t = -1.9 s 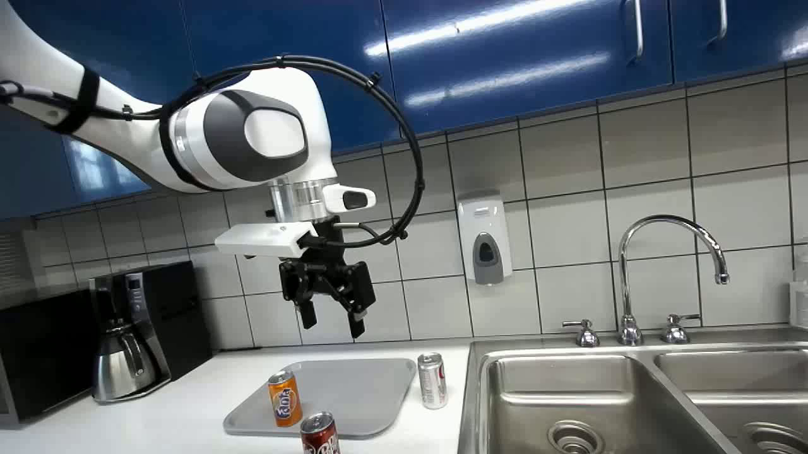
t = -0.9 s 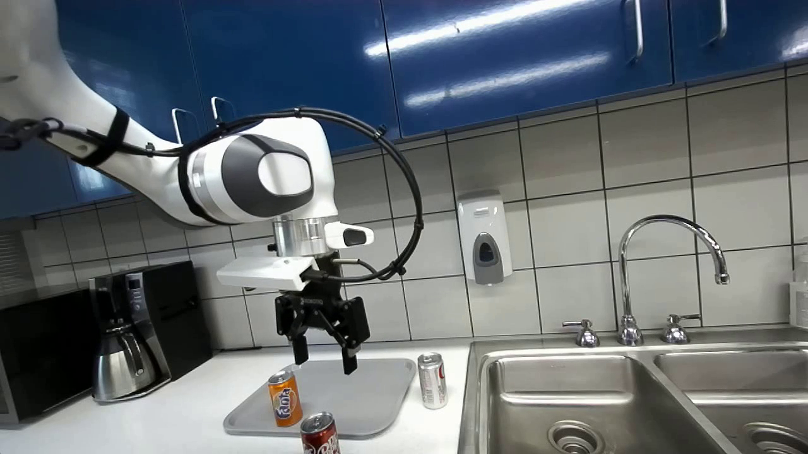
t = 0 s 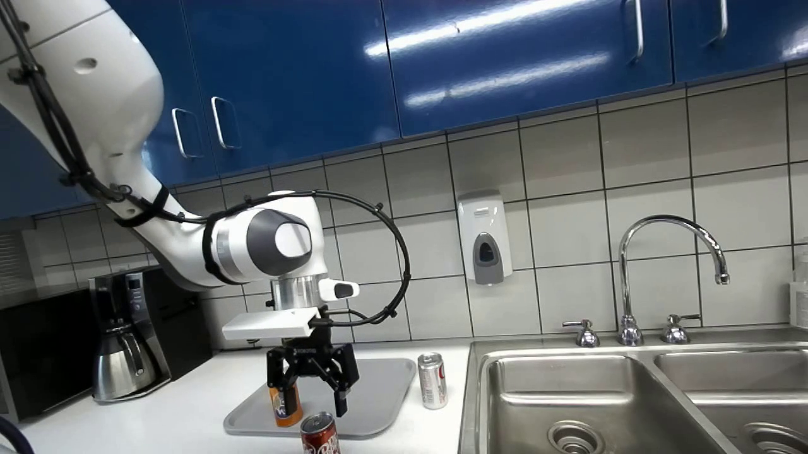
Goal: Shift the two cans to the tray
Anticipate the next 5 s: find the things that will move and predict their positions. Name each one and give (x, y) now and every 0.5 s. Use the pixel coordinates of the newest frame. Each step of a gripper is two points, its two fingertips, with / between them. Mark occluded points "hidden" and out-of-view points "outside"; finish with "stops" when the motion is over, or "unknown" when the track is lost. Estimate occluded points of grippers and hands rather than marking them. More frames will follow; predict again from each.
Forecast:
red Dr Pepper can: (322, 444) (322, 444) (322, 444) (322, 444) (322, 444) (322, 444) (322, 444) (317, 444) (322, 424) (324, 403) (328, 395)
gripper: (341, 414)/(293, 414) (348, 410)/(301, 413) (345, 414)/(298, 418) (342, 428)/(294, 432) (344, 436)/(295, 442) (343, 443)/(294, 449) (342, 446)/(294, 451) (335, 451)/outside (337, 430)/(305, 434) (336, 403)/(307, 406) (341, 392)/(314, 395)

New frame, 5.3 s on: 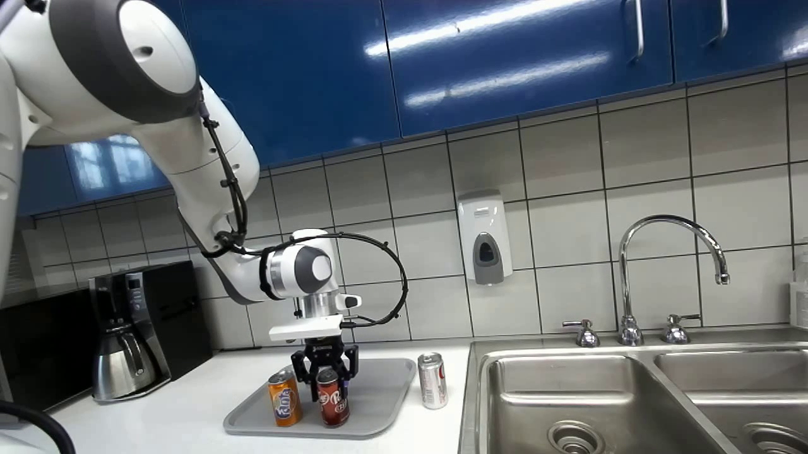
gripper: (344, 398)/(318, 400) (344, 393)/(317, 396) (349, 381)/(311, 387) (350, 356)/(312, 362) (372, 346)/(335, 351) (409, 329)/(371, 334) (439, 324)/(400, 328) (447, 341)/(409, 344) (451, 351)/(414, 354) (450, 358)/(413, 362) (450, 363)/(413, 367)

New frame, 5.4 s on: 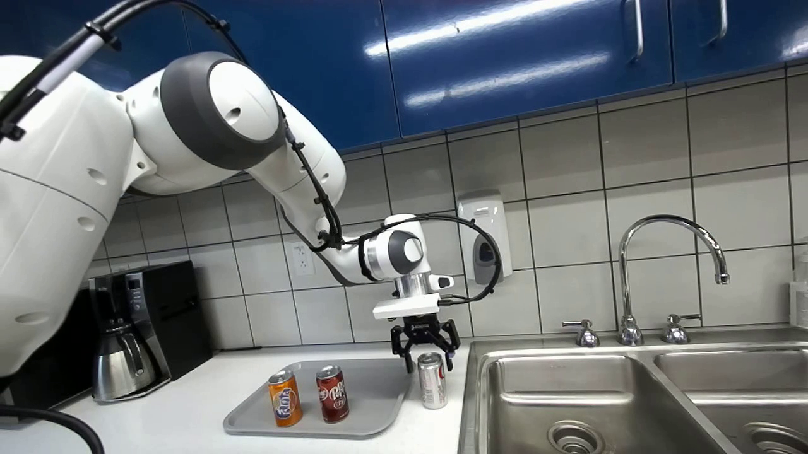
silver soda can: (432, 381) (432, 381) (432, 381) (432, 381) (432, 381) (428, 373) (424, 365) (417, 355) (401, 343) (385, 351) (377, 363)
gripper: (450, 370)/(413, 373) (453, 375)/(415, 378) (453, 380)/(415, 383) (452, 380)/(414, 382) (453, 376)/(415, 379) (452, 378)/(418, 381) (446, 380)/(421, 382) (432, 351)/(407, 354) (413, 341)/(390, 344) (398, 350)/(374, 354) (390, 362)/(367, 365)

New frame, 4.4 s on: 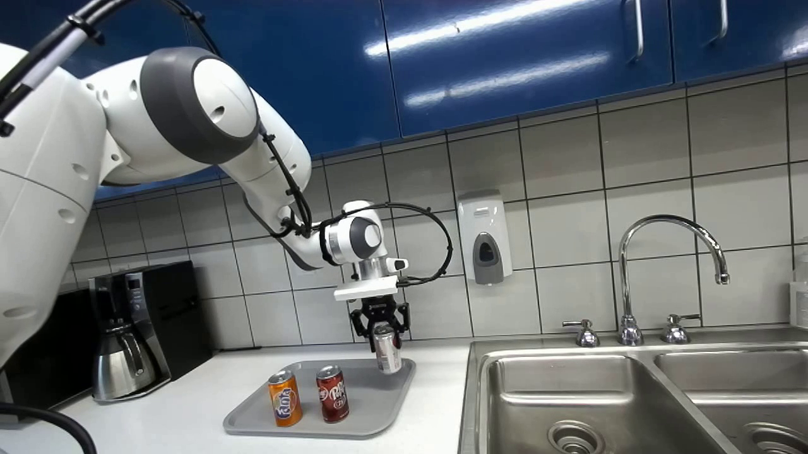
silver soda can: (386, 348) (379, 361) (378, 366) stops
gripper: (400, 348)/(376, 352) (391, 361)/(368, 364) (390, 363)/(367, 367) (391, 368)/(367, 372) (397, 361)/(363, 367) (397, 347)/(363, 352) (397, 333)/(364, 338) (398, 326)/(362, 332) (402, 330)/(364, 335) (396, 339)/(354, 343) (377, 344)/(331, 347)

